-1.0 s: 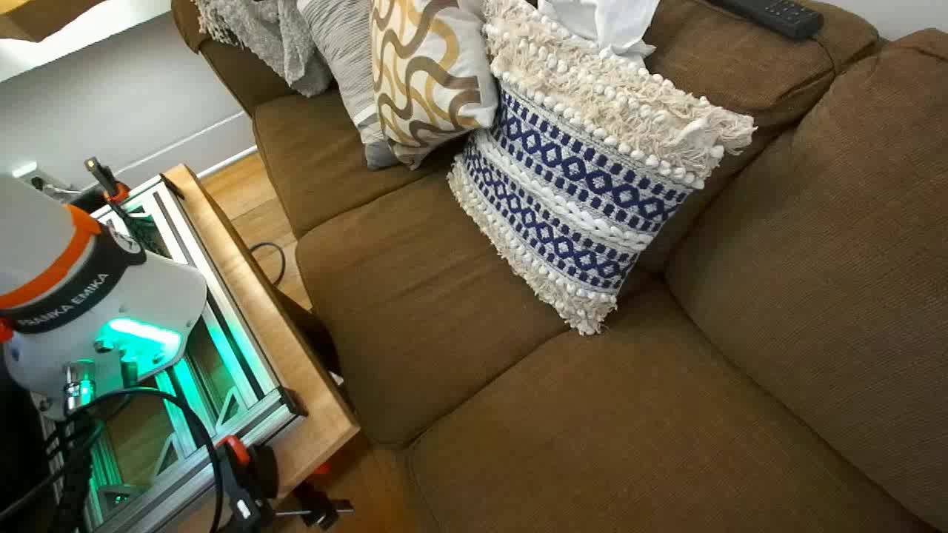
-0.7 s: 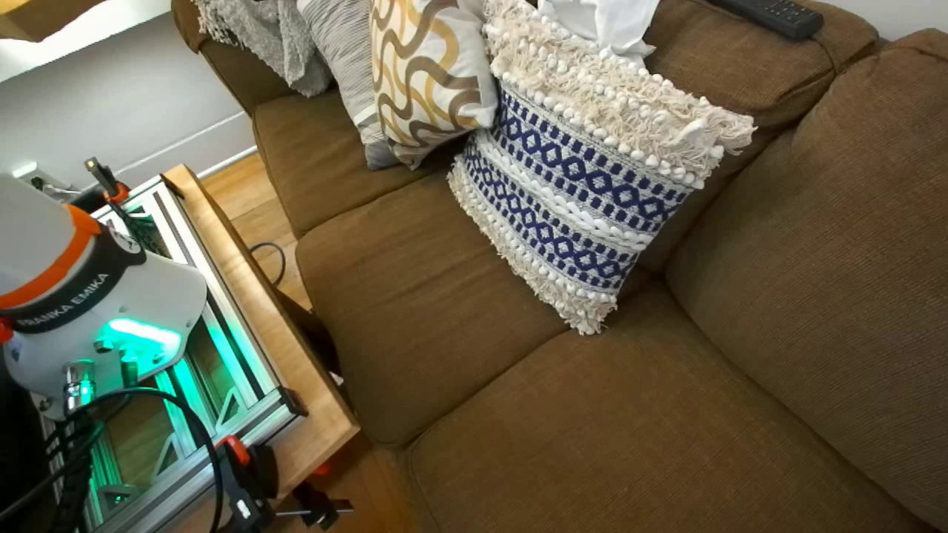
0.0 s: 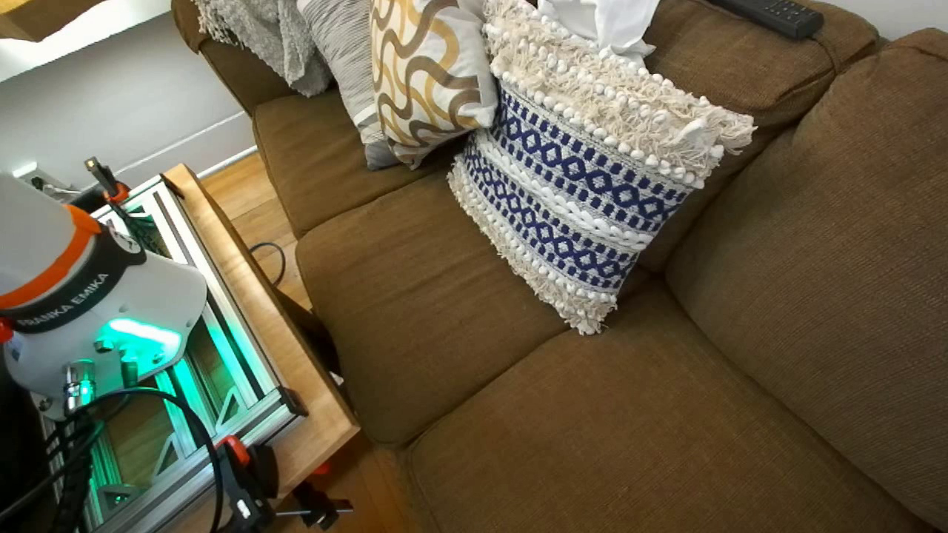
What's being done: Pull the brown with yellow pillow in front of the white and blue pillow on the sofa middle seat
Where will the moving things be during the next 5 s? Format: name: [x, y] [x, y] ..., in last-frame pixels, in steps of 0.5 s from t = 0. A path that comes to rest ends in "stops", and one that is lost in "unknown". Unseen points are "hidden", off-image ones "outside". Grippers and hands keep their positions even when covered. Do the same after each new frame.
brown and yellow wavy-patterned pillow: [432, 67] [432, 67] [432, 67] [432, 67] [432, 67] [433, 67] [434, 66] [429, 64] [405, 85] [380, 106] [370, 135]

